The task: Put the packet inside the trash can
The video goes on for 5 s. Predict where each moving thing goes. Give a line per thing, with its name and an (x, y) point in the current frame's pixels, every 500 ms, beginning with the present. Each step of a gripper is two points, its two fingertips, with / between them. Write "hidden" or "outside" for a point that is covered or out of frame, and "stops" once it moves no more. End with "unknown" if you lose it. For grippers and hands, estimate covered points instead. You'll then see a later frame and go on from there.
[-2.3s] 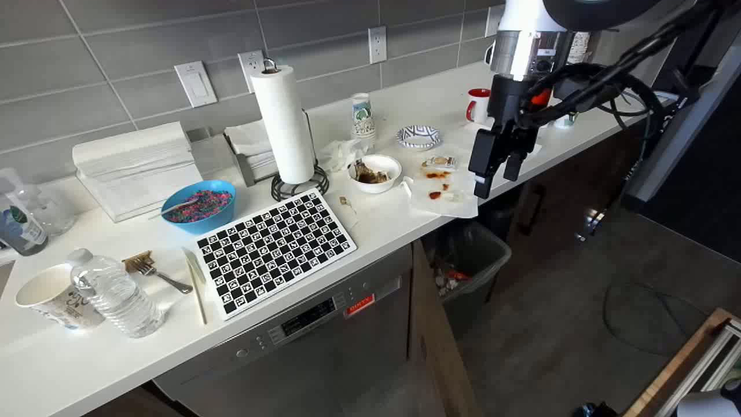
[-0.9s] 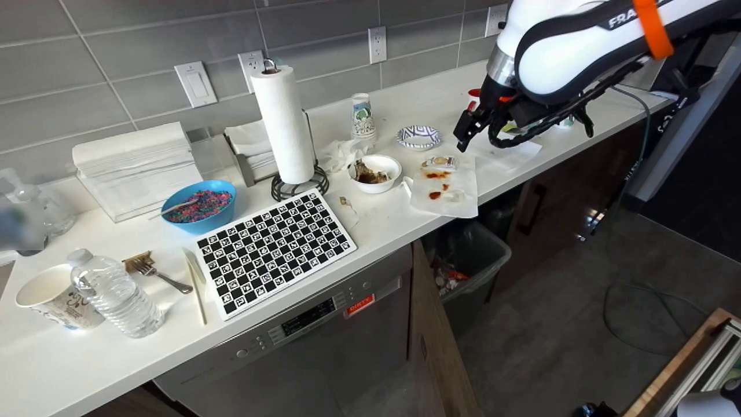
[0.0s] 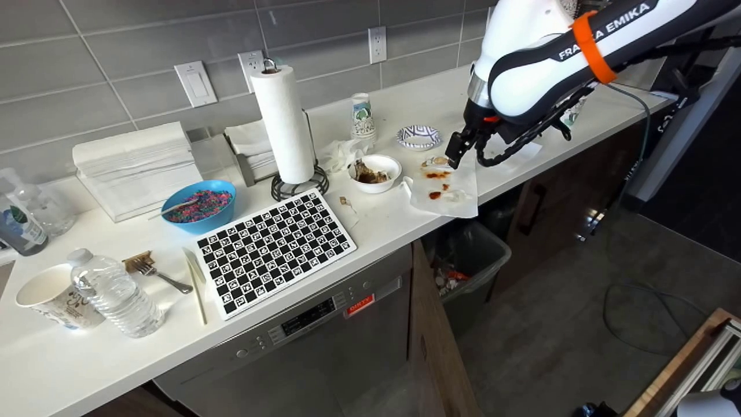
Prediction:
gripper: (477, 150)/(454, 166) (463, 145)/(446, 163) (459, 143)/(447, 161) (456, 149)/(447, 163) (453, 155)/(448, 163) (452, 154)/(446, 164) (448, 159)/(447, 159) (447, 158)/(447, 158) (448, 149)/(443, 156) (450, 149)/(442, 163) (448, 154)/(446, 158)

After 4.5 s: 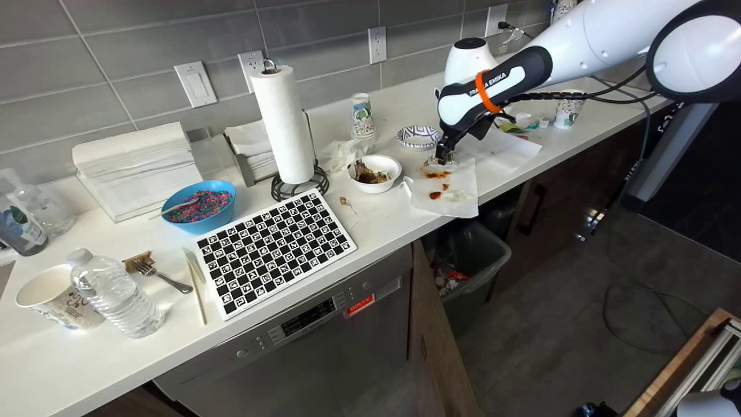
gripper: (451, 149)/(442, 163) (448, 155)/(447, 158) (447, 154)/(447, 154) stops

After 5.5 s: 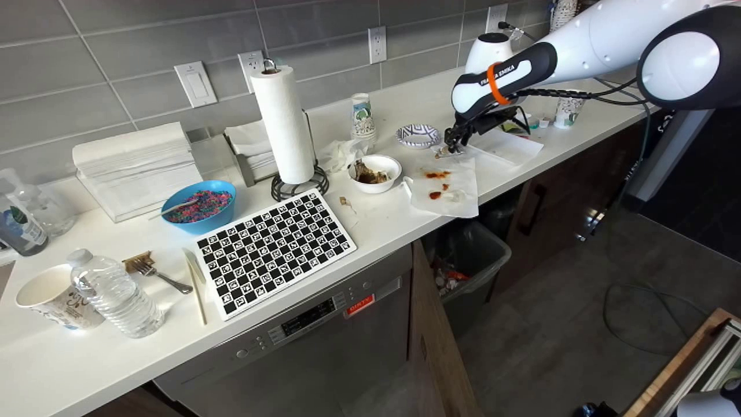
stained white sauce packet: (448, 152) (449, 152) (450, 149) (451, 149) (451, 149) (452, 151) (455, 155) (460, 159) (469, 166) (481, 181) (494, 197)
gripper: (463, 144)/(452, 151) (463, 147)/(453, 152) (459, 148)/(456, 150) (457, 148)/(456, 148) (456, 148)/(455, 149) (459, 151)/(458, 151) (464, 152)/(463, 152) (469, 155)/(469, 155) (484, 159)/(483, 160) (507, 174)/(507, 175) (519, 195)/(518, 196)

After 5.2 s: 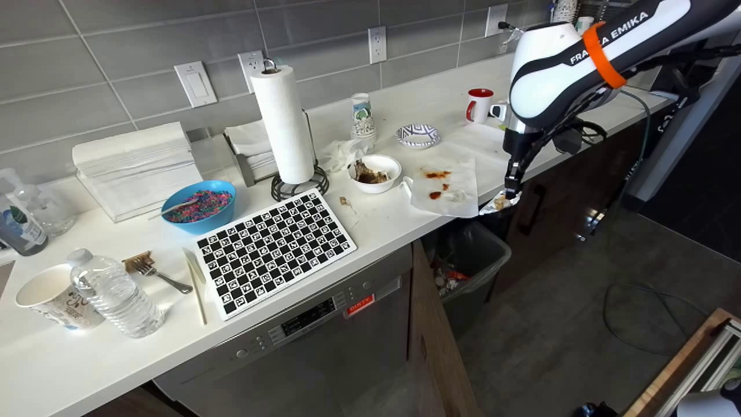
stained white sauce packet: (499, 203) (482, 217) (470, 230) (467, 235) (464, 235) (459, 235) (456, 232) (454, 237) (447, 271) stops
gripper: (510, 197)/(510, 198) (493, 214)/(493, 214) (477, 229)/(477, 229) (478, 235)/(478, 236) (474, 233)/(474, 233) (468, 234)/(468, 235) (465, 231)/(465, 232) (463, 230)/(463, 230) (463, 229)/(461, 231) (469, 227)/(458, 237) (484, 234)/(473, 249)

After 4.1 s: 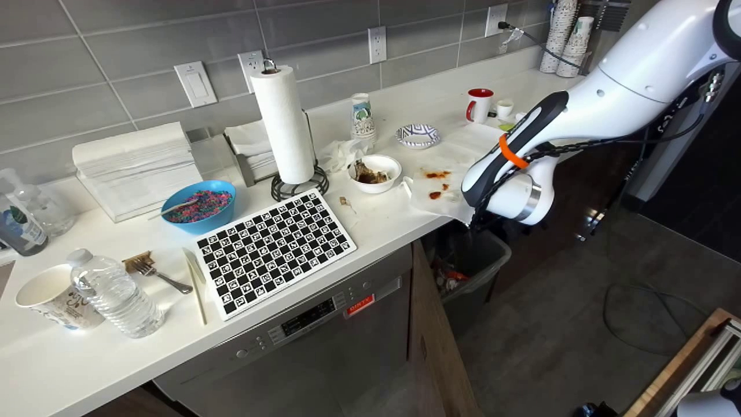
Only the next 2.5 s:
gripper: (464, 229)/(461, 232) (470, 227)/(458, 238) (487, 234)/(476, 250) (508, 234)/(499, 249) (524, 229)/(516, 243) (530, 206)/(521, 223)

